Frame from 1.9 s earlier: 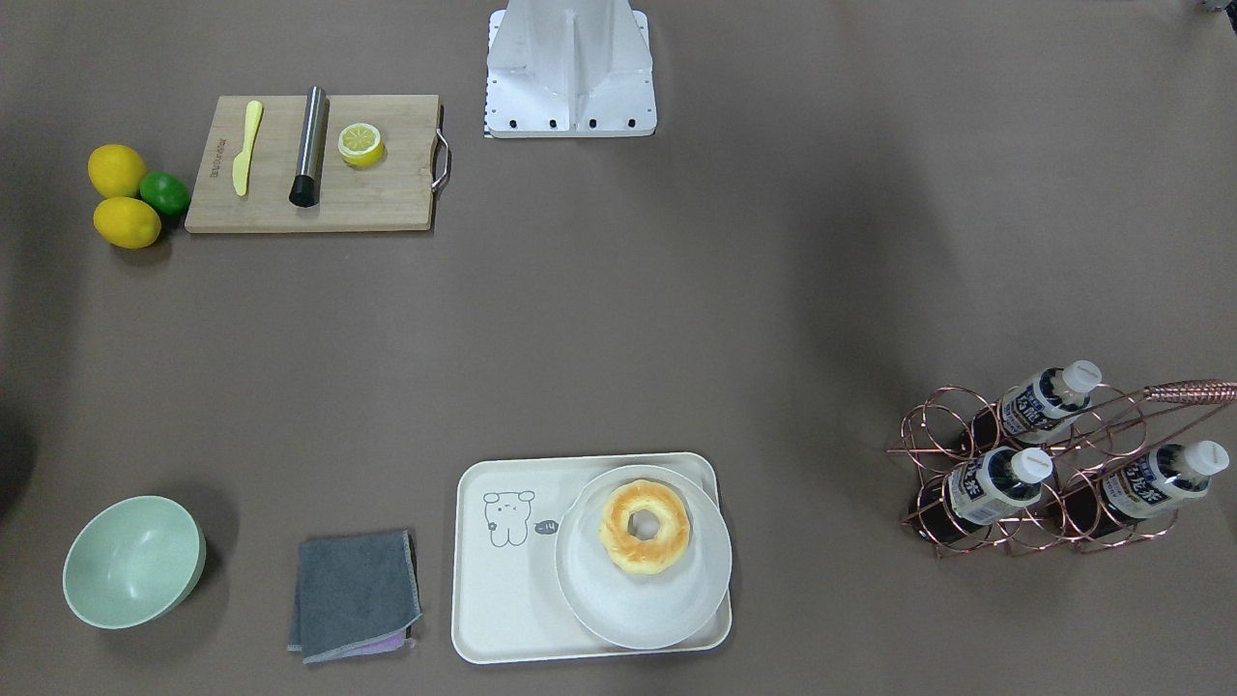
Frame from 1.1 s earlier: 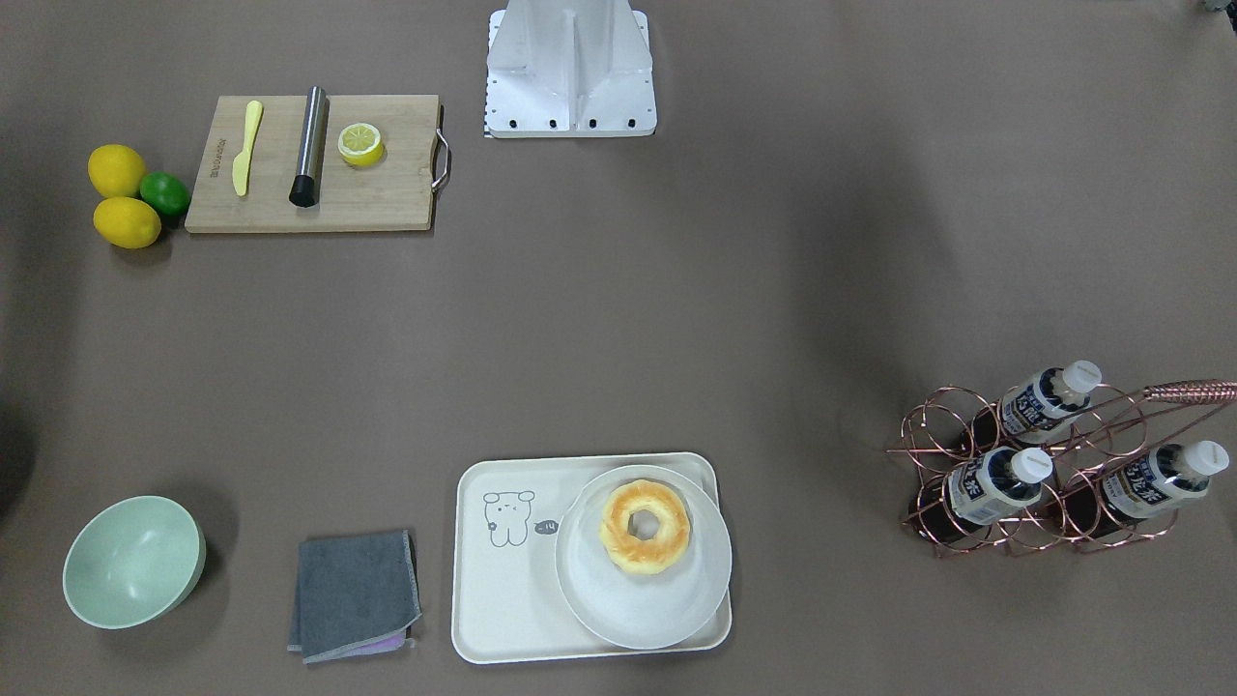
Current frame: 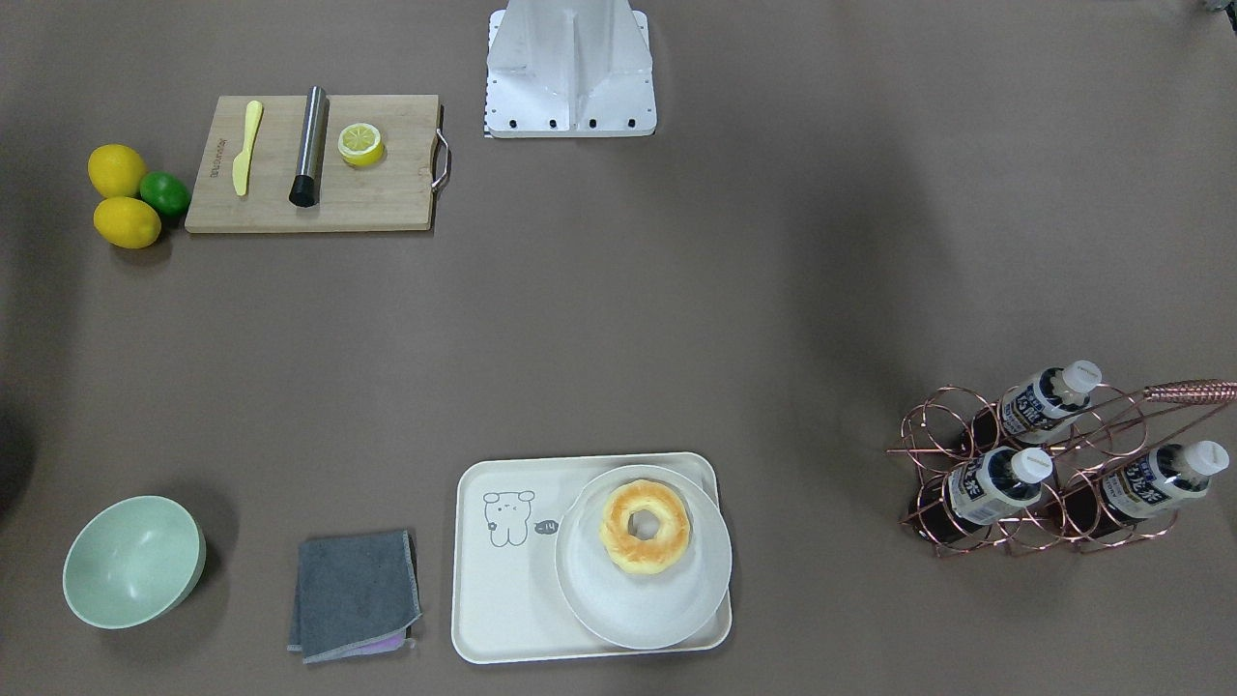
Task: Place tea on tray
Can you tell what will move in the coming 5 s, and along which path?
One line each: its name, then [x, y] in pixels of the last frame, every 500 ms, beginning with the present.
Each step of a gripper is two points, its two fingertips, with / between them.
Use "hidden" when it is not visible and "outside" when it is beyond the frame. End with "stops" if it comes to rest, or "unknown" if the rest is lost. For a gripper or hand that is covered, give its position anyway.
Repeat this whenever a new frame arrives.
tea bottle with white cap: [1023, 412] [1023, 412] [1023, 412] [1023, 412] [1023, 412] [1023, 412] [1039, 370] [1057, 325] [977, 303] [820, 297] [663, 292]
robot's left gripper: outside outside/[1176, 251] [1181, 323]/[1094, 301] [1144, 373]/[1057, 351] [1114, 387]/[1037, 367] [1089, 385]/[1058, 377] [1133, 378]/[1099, 370] [1180, 308]/[1144, 300] [1055, 243]/[1020, 238] [810, 228]/[777, 227] [646, 240]/[616, 241]

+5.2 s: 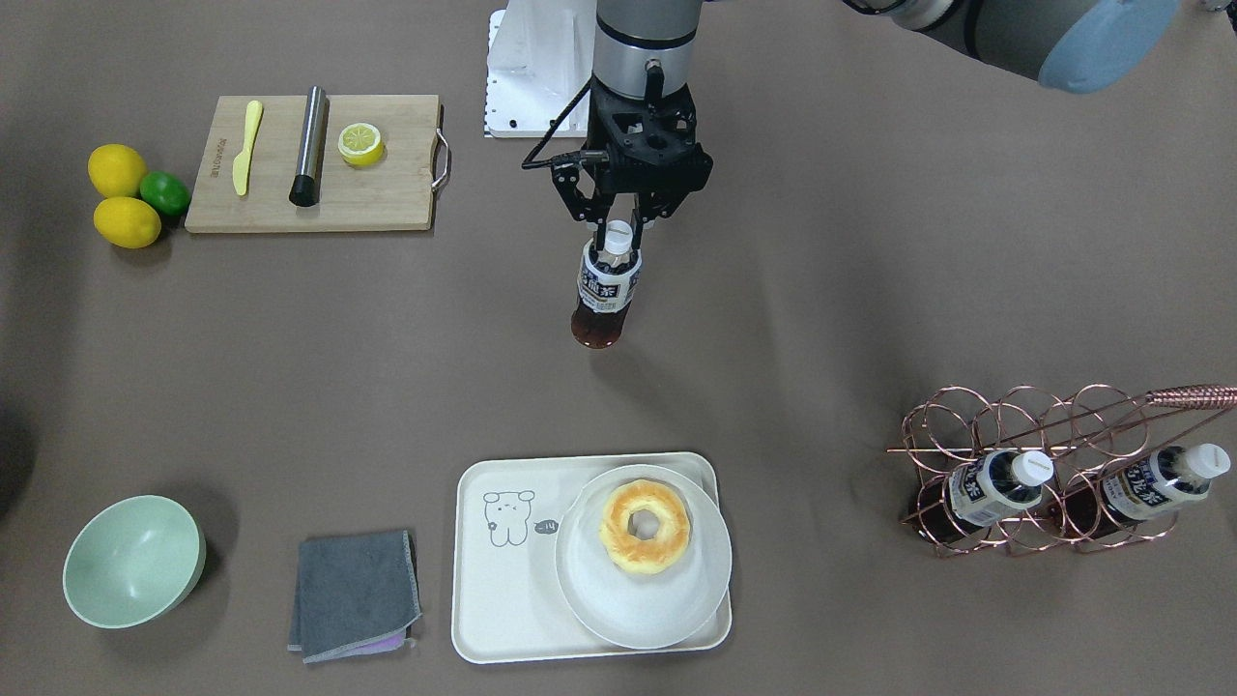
tea bottle with white cap: [605, 290] [595, 292] [585, 294] [576, 295] [574, 296] [574, 296] [574, 296] [574, 296] [574, 296] [569, 305] [561, 318]
robot's left gripper: [628, 248]/[599, 249] [614, 254]/[586, 255] [610, 251]/[583, 252] [613, 247]/[570, 248] [639, 264]/[576, 262] [744, 289]/[679, 279] [887, 291]/[821, 276] [1026, 289]/[959, 270] [1066, 288]/[998, 270] stops
robot's right gripper: outside outside outside outside outside [96, 238]/[8, 262] [365, 218]/[281, 233] [526, 194]/[447, 204] [599, 215]/[525, 221] [621, 241]/[554, 245] [603, 252]/[575, 254]

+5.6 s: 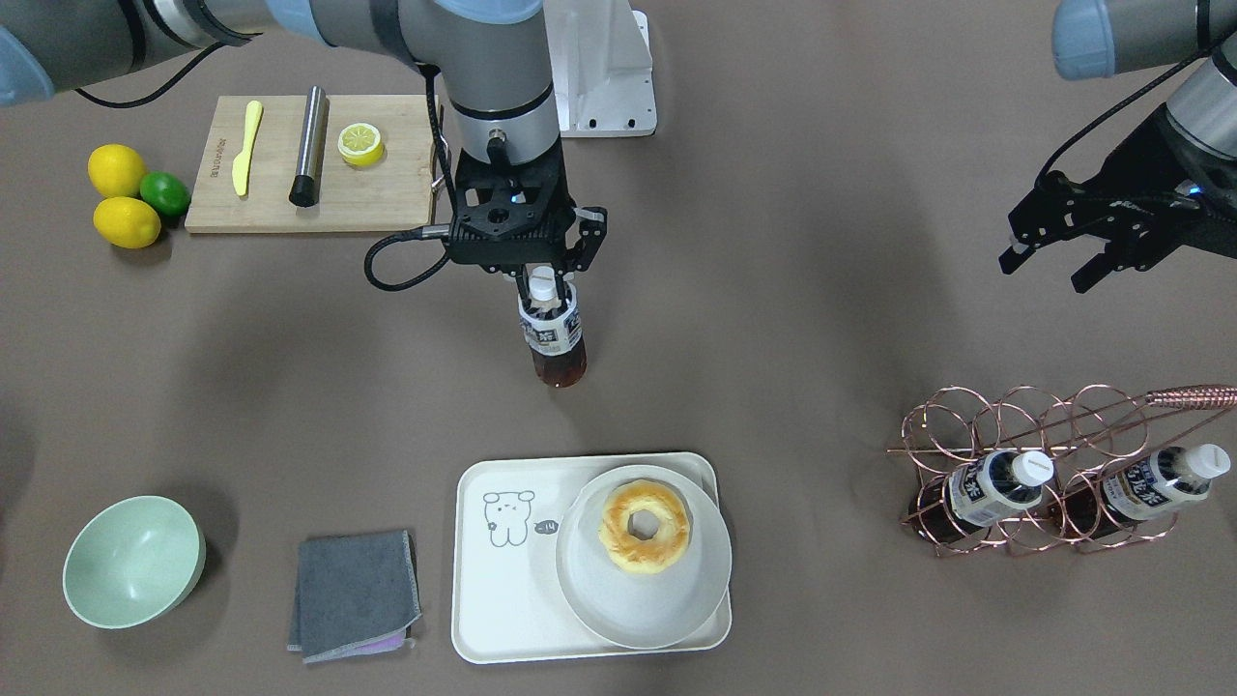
tea bottle with white cap: [553, 333] [502, 471] [485, 527] [485, 542] stops
robot's left gripper: [1072, 287]/[1002, 269] [1070, 285]/[1001, 267] [1066, 287]/[996, 268] [1065, 287]/[996, 269] [1095, 279]/[1025, 263] [1185, 238]/[1109, 224] [1235, 227]/[1159, 214] outside/[1211, 206] outside outside outside
robot's right gripper: [559, 314]/[527, 316] [497, 492]/[463, 491] [500, 520]/[466, 519] [511, 516]/[463, 515] [370, 500]/[272, 502] [43, 430]/outside outside outside outside outside outside

